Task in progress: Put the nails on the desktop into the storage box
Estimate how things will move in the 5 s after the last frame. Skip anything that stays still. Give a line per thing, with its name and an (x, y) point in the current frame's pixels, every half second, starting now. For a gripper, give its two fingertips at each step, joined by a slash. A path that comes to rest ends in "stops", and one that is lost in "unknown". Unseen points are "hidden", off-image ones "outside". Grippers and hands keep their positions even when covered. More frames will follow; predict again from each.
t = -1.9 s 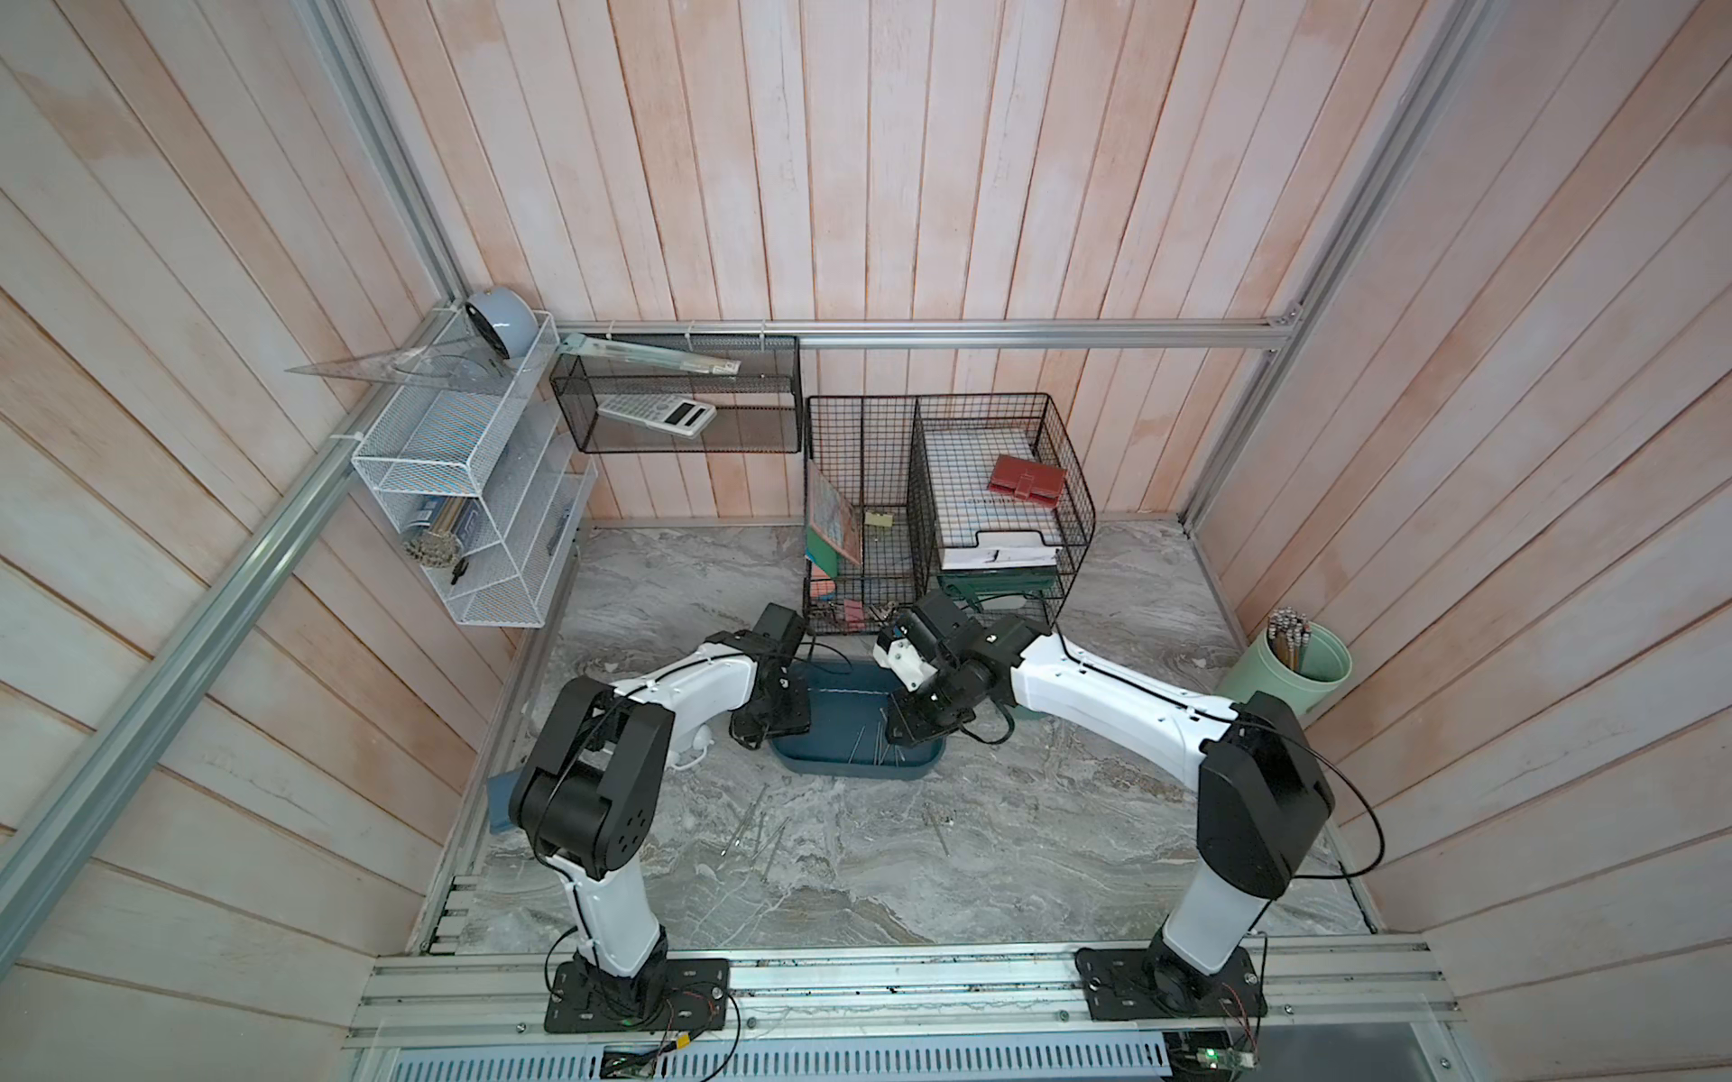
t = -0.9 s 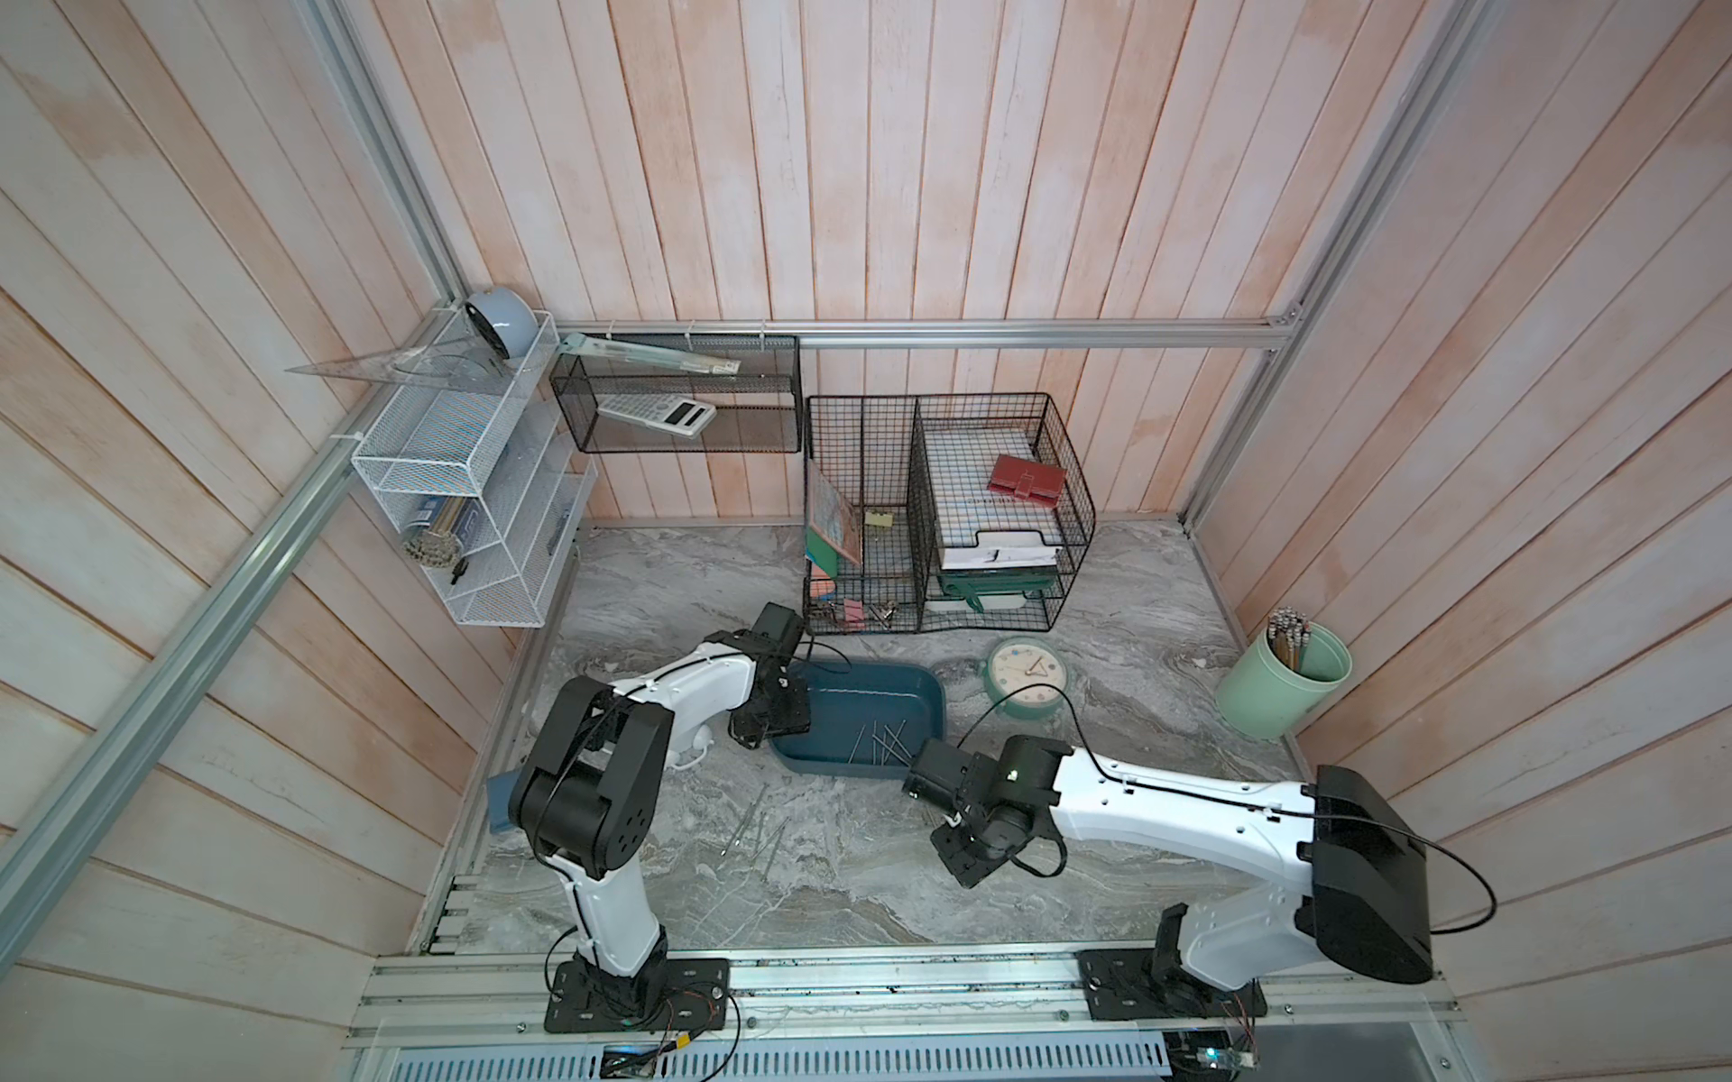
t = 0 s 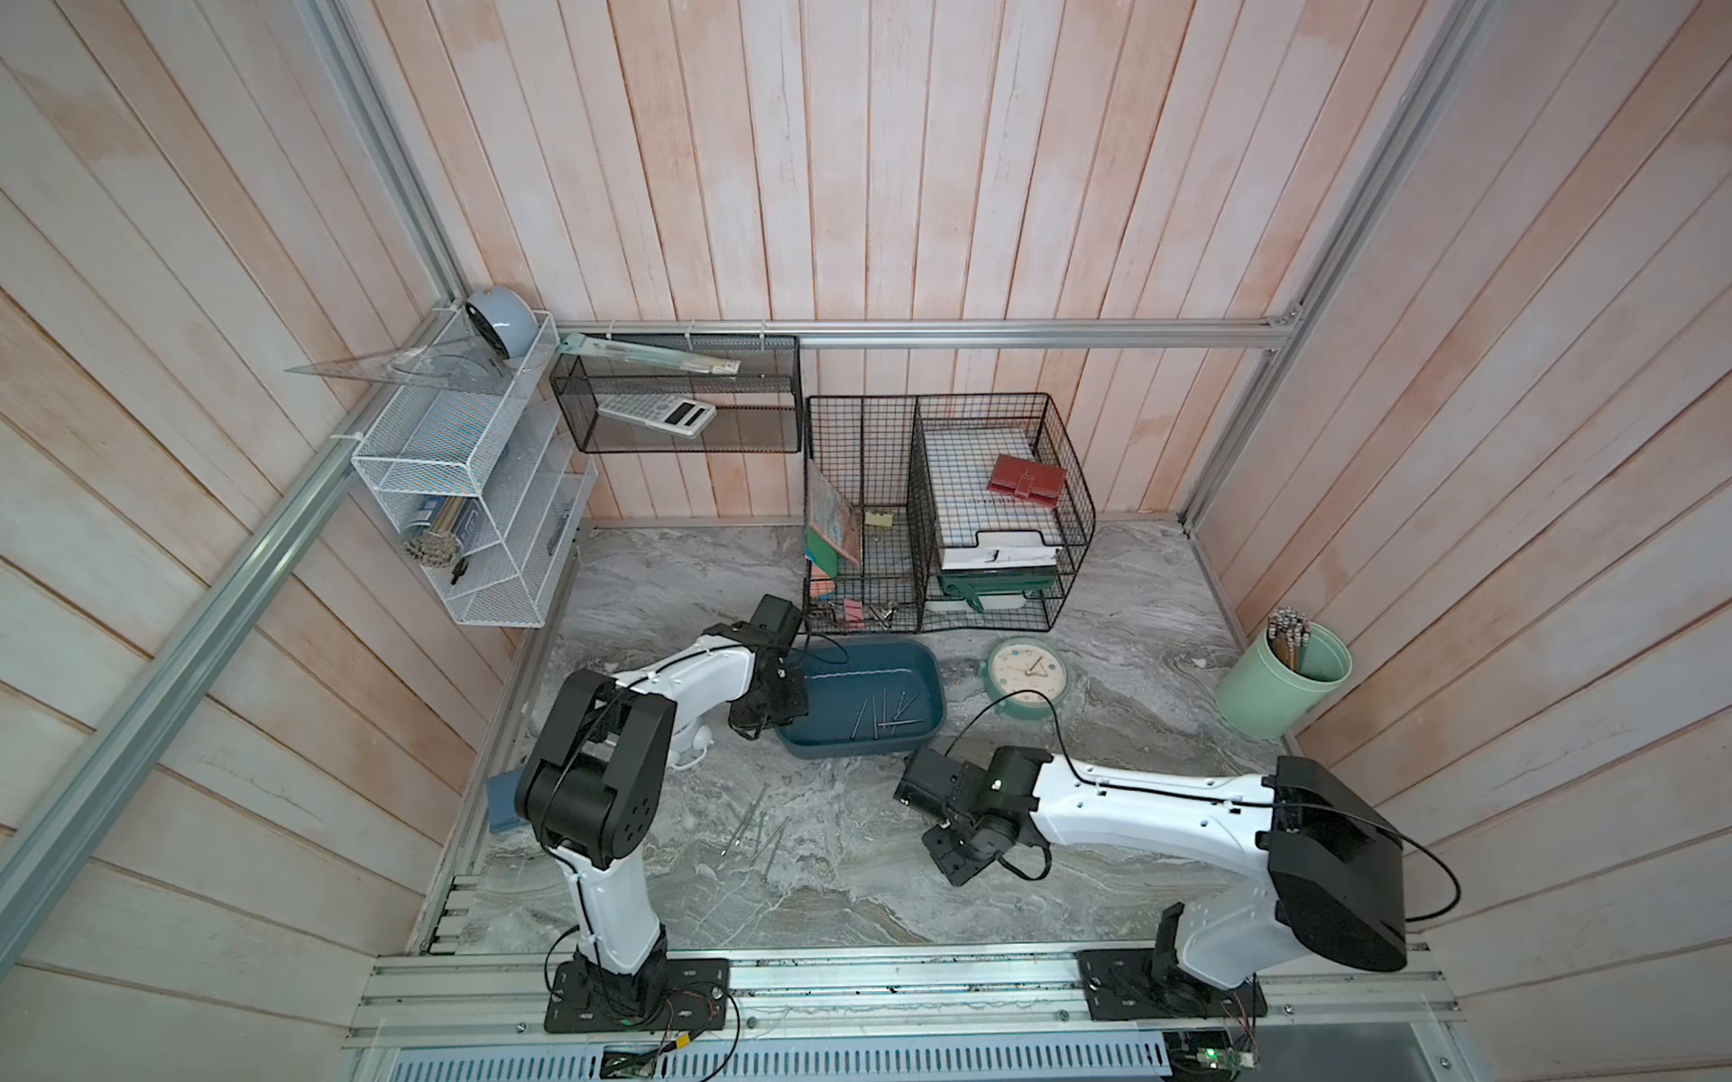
teal storage box: (861, 698) (861, 698) (861, 698) (861, 698) (861, 700) (858, 703) (856, 701) (855, 701) (863, 711) (882, 720) (910, 720)
thin steel nail: hidden hidden hidden hidden (920, 714) (899, 716) (896, 722) (896, 722) (902, 730) (920, 738) (950, 743)
left black gripper: (777, 717)/(788, 717) (777, 717)/(788, 717) (777, 717)/(788, 717) (776, 717)/(787, 717) (774, 726)/(785, 726) (774, 718)/(787, 718) (765, 696)/(780, 691) (744, 711)/(761, 706) (750, 751)/(765, 753) (757, 781)/(770, 789) (755, 786)/(768, 796)
right black gripper: (936, 857)/(950, 876) (920, 855)/(931, 868) (922, 858)/(930, 866) (951, 854)/(960, 862) (933, 762)/(942, 770) (896, 726)/(906, 734) (928, 715)/(941, 723) (931, 709)/(942, 713) (938, 703)/(949, 706) (959, 700)/(970, 703) (990, 706)/(1001, 708)

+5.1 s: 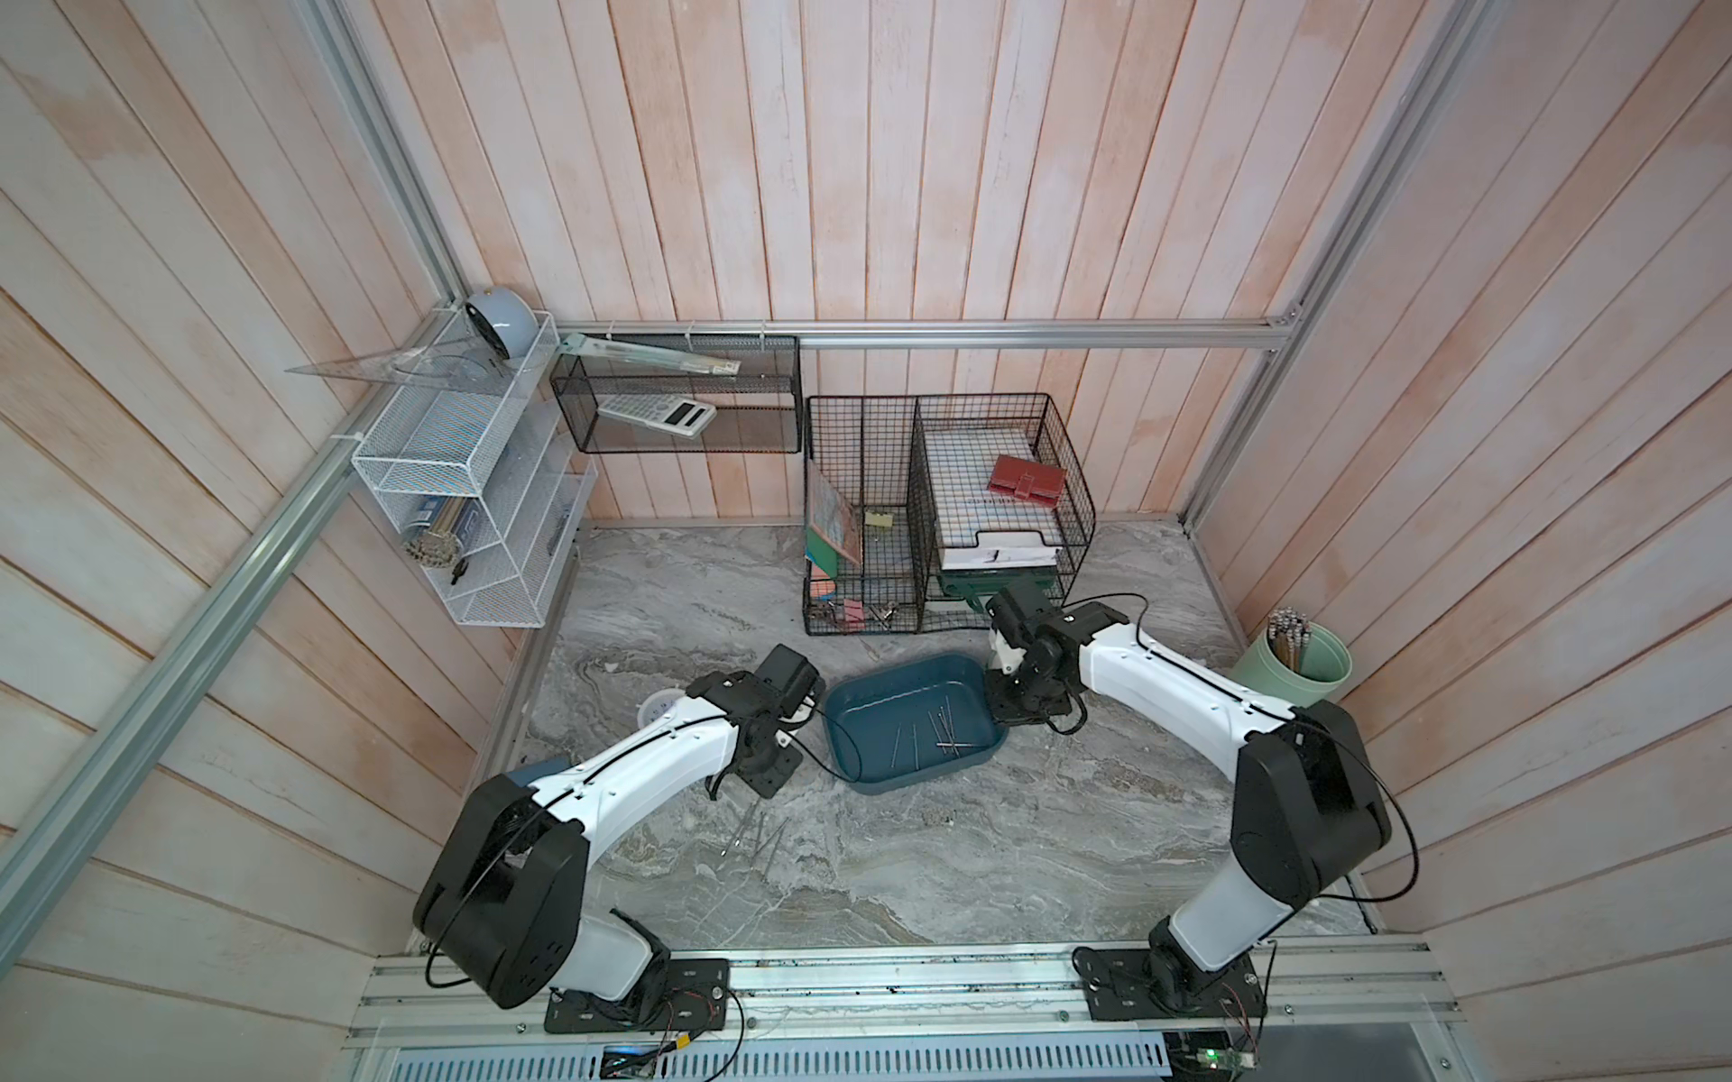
left black gripper: (755, 787)/(768, 798) (761, 803)/(774, 811) (763, 801)/(777, 809) (763, 798)/(777, 807) (750, 807)/(764, 817) (749, 811)/(762, 821) (763, 816)/(776, 826) (774, 818)/(787, 825) (778, 818)/(790, 823) (778, 814)/(789, 820) (783, 792)/(794, 798)

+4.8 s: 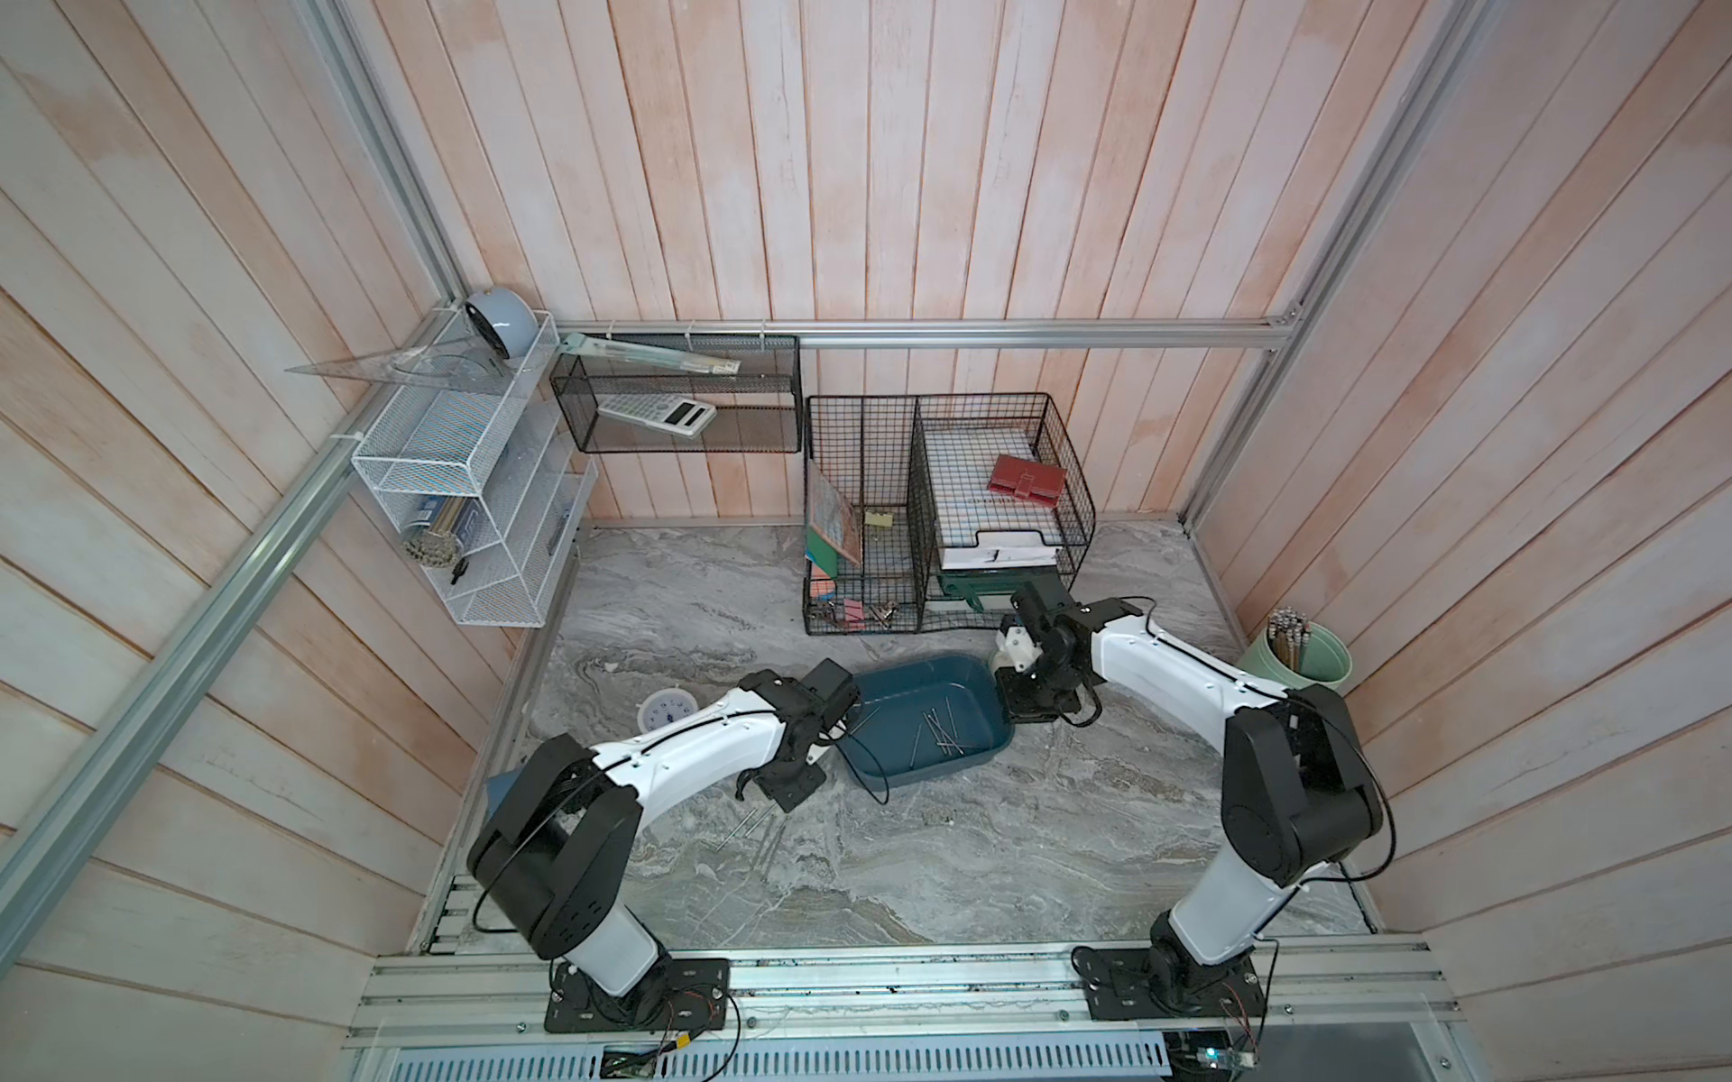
thin steel nail: (944, 733) (957, 729) (969, 725) (980, 725) stops
left black gripper: (777, 806)/(788, 811) (793, 771)/(804, 778) (809, 736)/(820, 744) (788, 775)/(801, 783) (778, 800)/(793, 808) (776, 805)/(792, 813) (775, 807)/(791, 815) (774, 808)/(790, 817) (780, 793)/(796, 801) stops

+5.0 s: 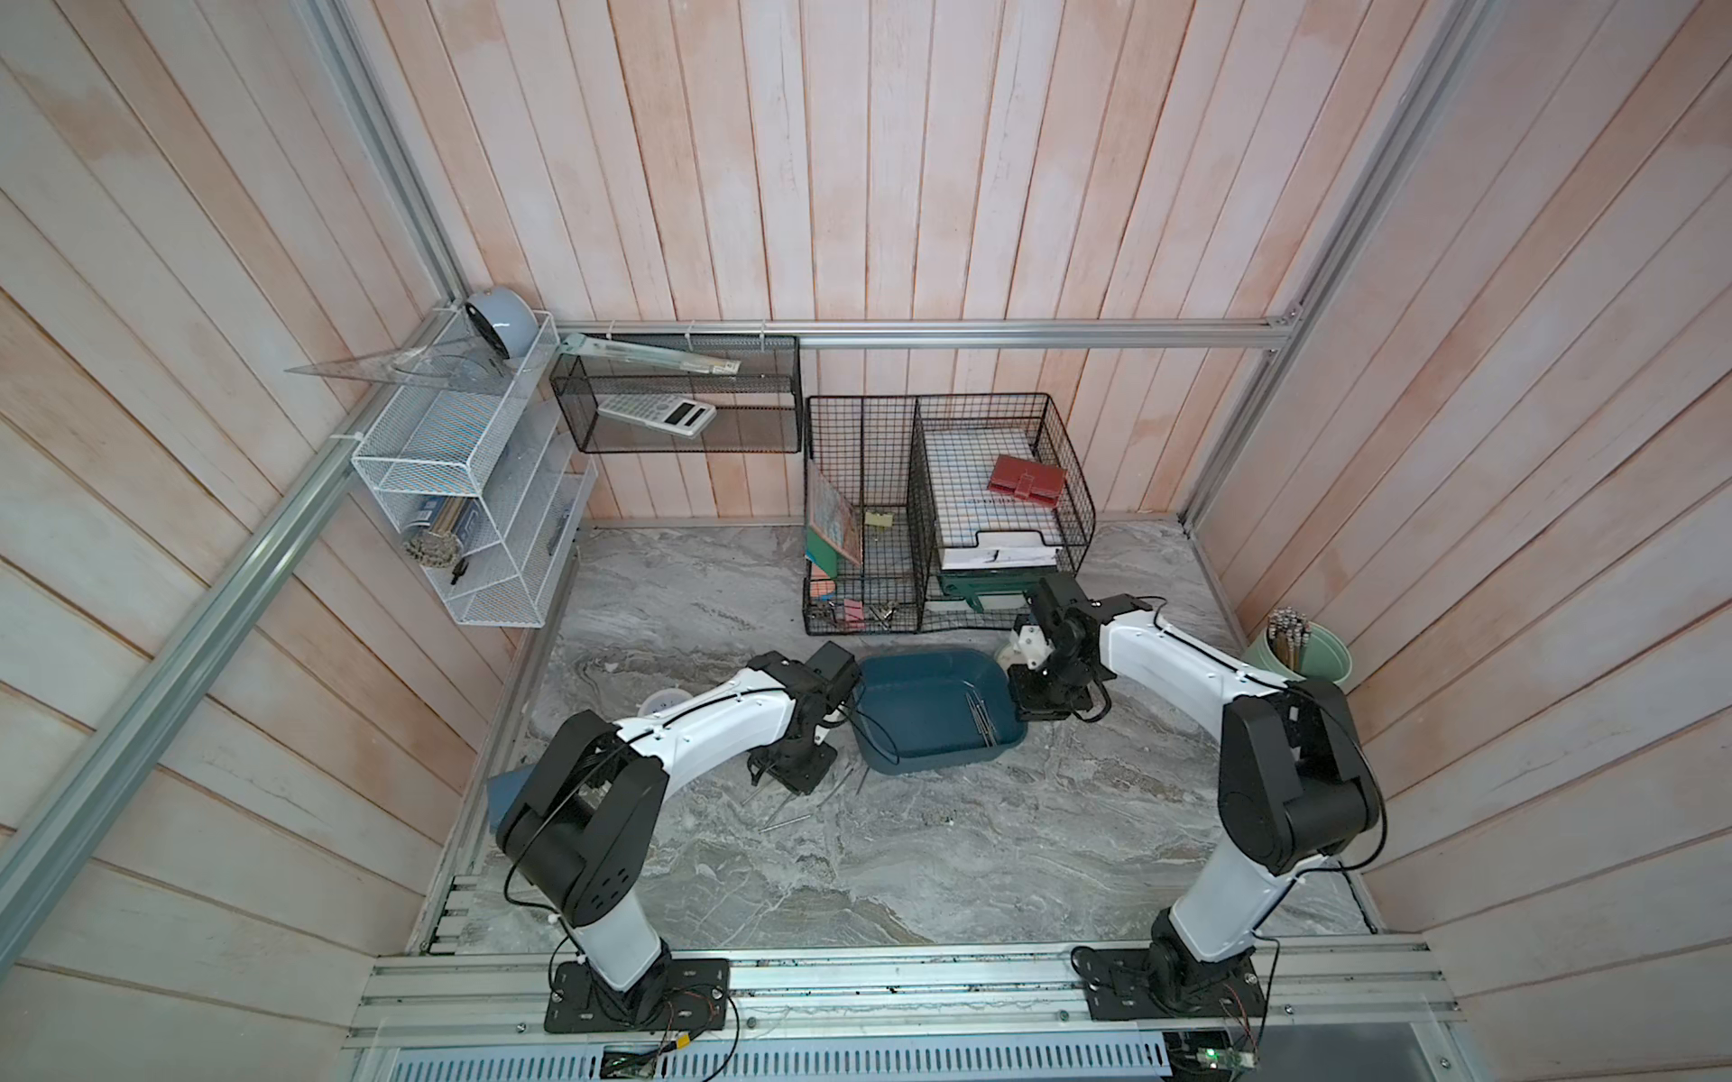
thin steel nail: (980, 714) (992, 714) (1006, 720) (1016, 728) stops
thin steel nail: hidden hidden hidden hidden (858, 717) (923, 724) stops
left black gripper: (790, 787)/(806, 795) (799, 794)/(814, 801) (806, 799)/(817, 803) (820, 766)/(828, 770) (876, 710)/(887, 716) (900, 706)/(913, 714) (826, 772)/(841, 780) (804, 830)/(821, 839) (806, 841)/(820, 847) (820, 833)/(828, 836) (890, 761)/(901, 766)

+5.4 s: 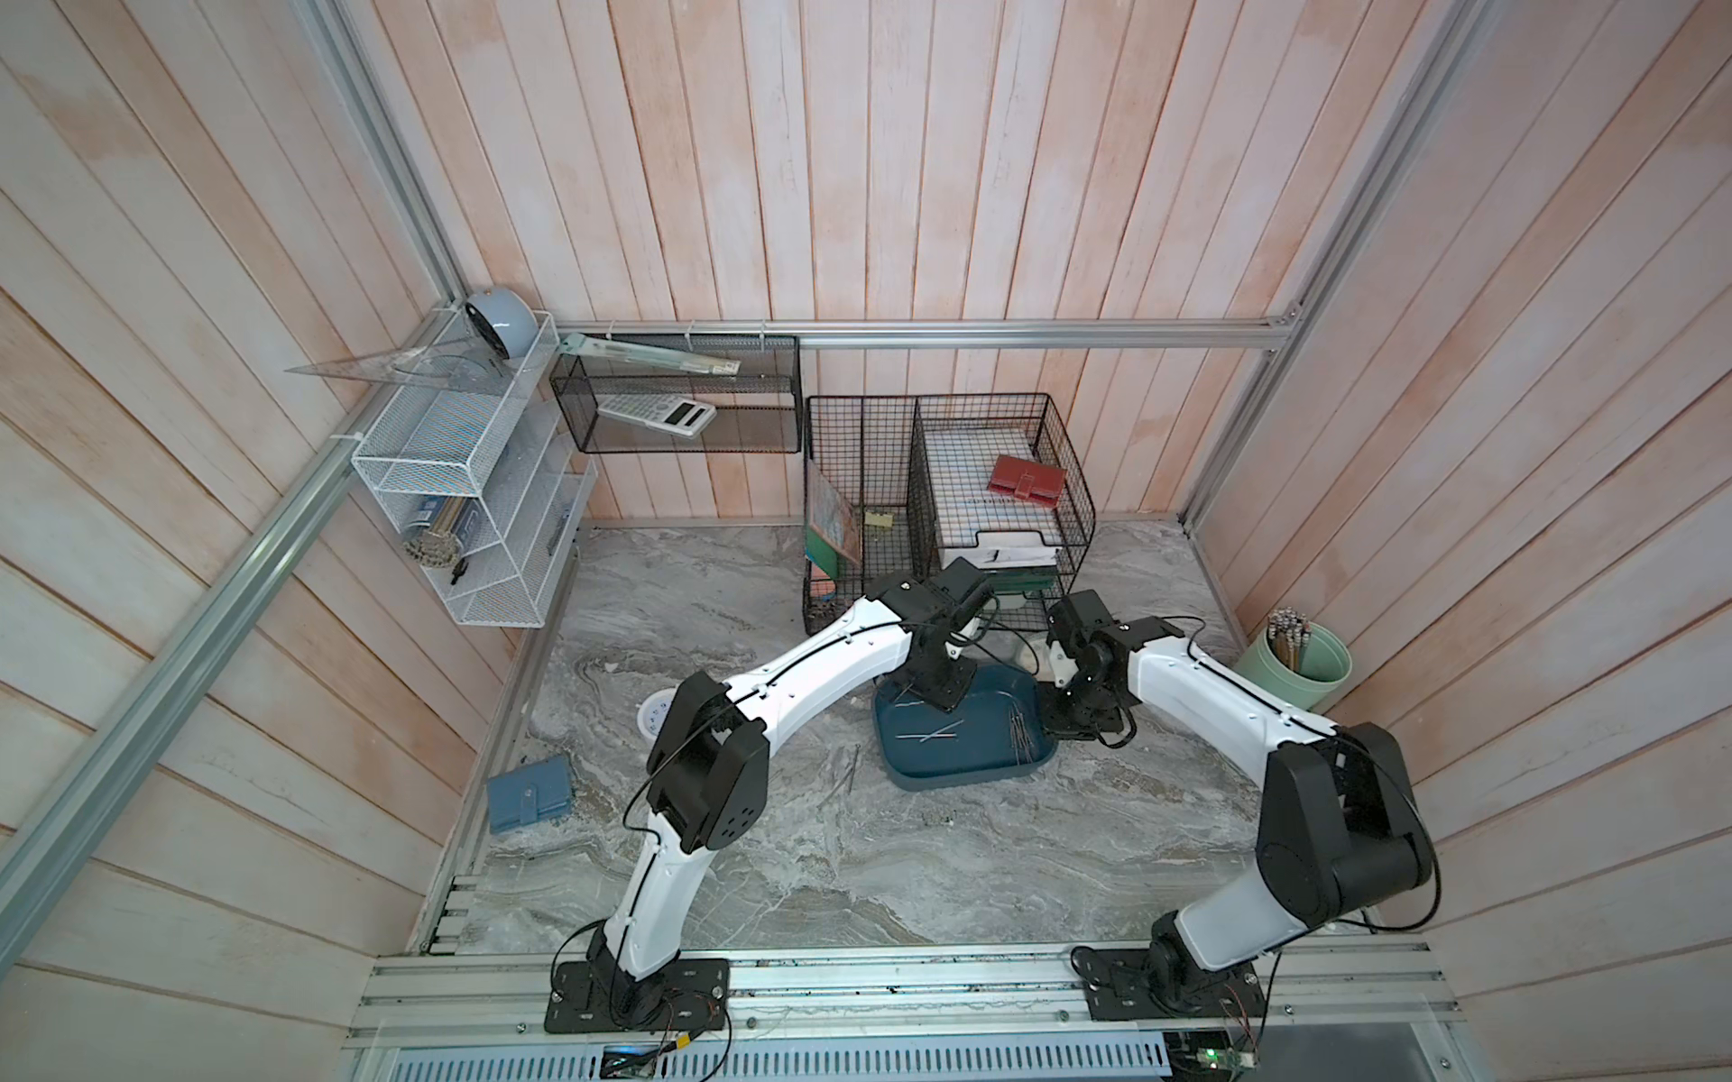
left black gripper: (942, 709)/(955, 714) (844, 720)/(859, 727) (783, 753)/(798, 762) (772, 795)/(785, 803) (776, 793)/(786, 798) (808, 765)/(816, 768) (881, 720)/(891, 726) (896, 730)/(910, 737) (821, 758)/(837, 763) (839, 771)/(855, 774) (850, 773)/(864, 775)

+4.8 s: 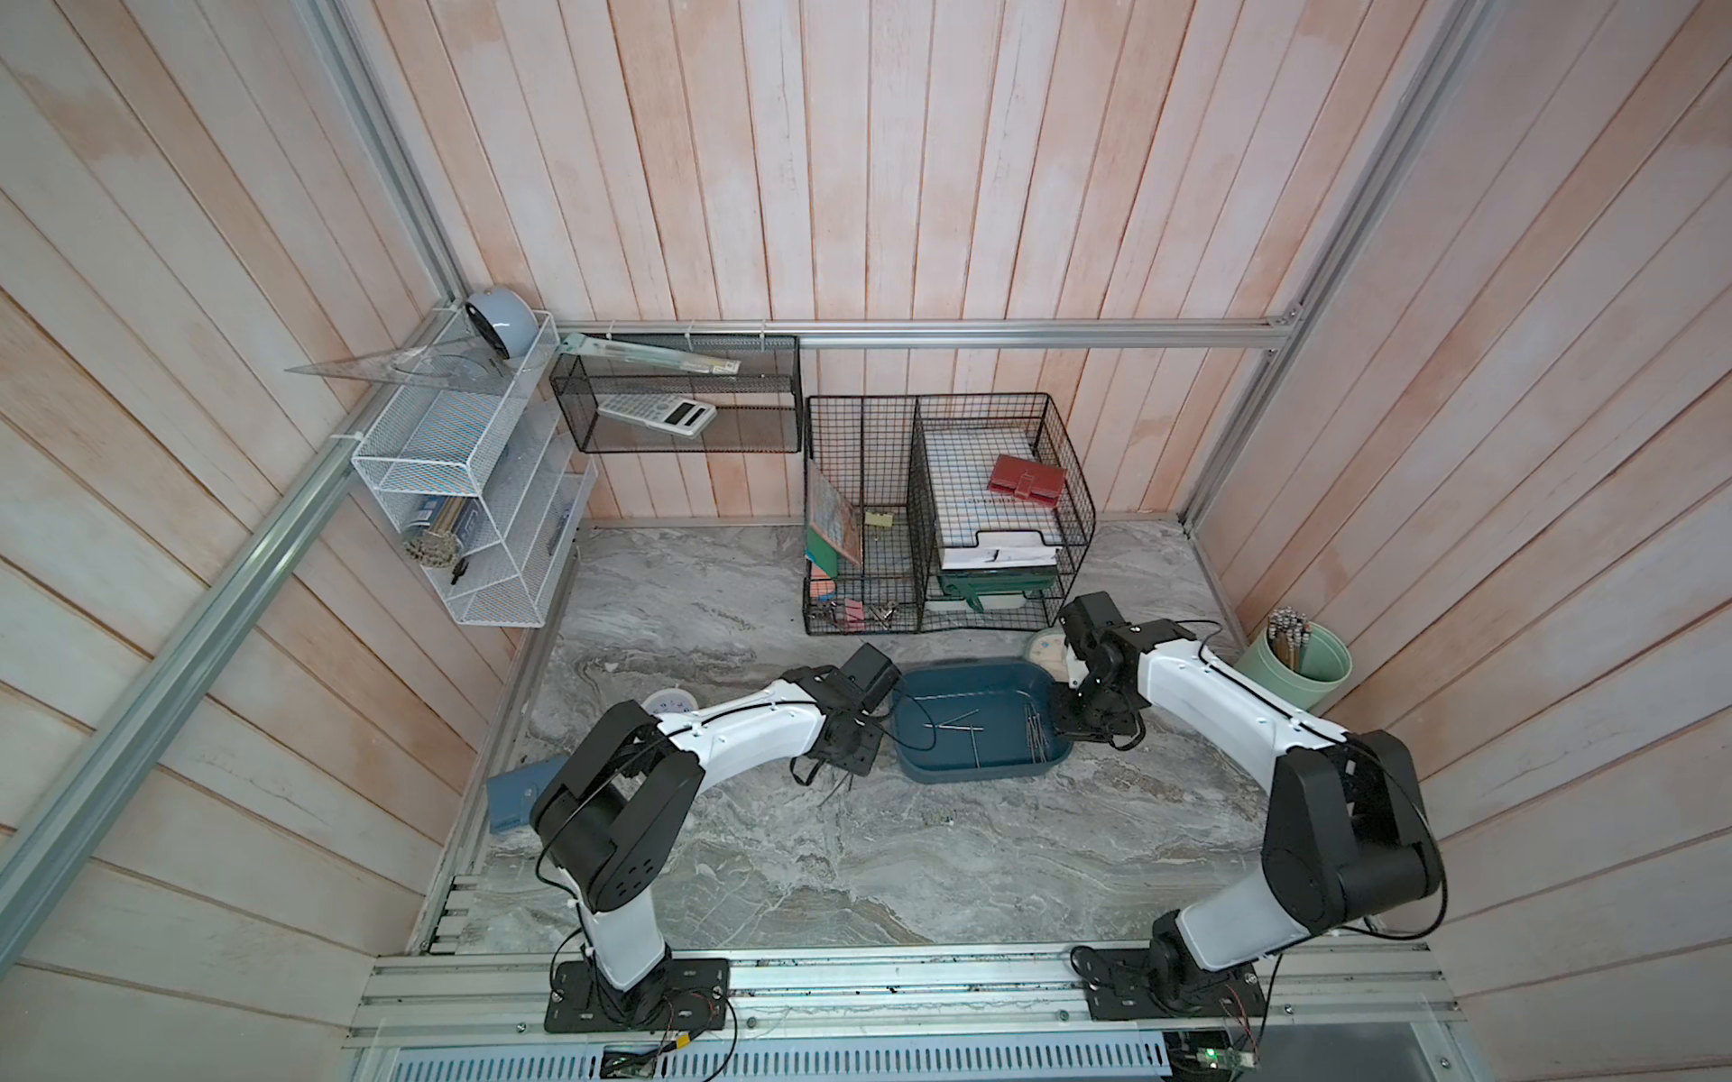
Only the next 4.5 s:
left black gripper: (847, 774)/(863, 776) (855, 771)/(866, 774) (871, 747)/(880, 749) (933, 675)/(941, 678) (946, 702)/(962, 705) (810, 796)/(827, 799) (824, 797)/(839, 800) (835, 788)/(845, 791) (888, 737)/(896, 740) (917, 721)/(930, 723)

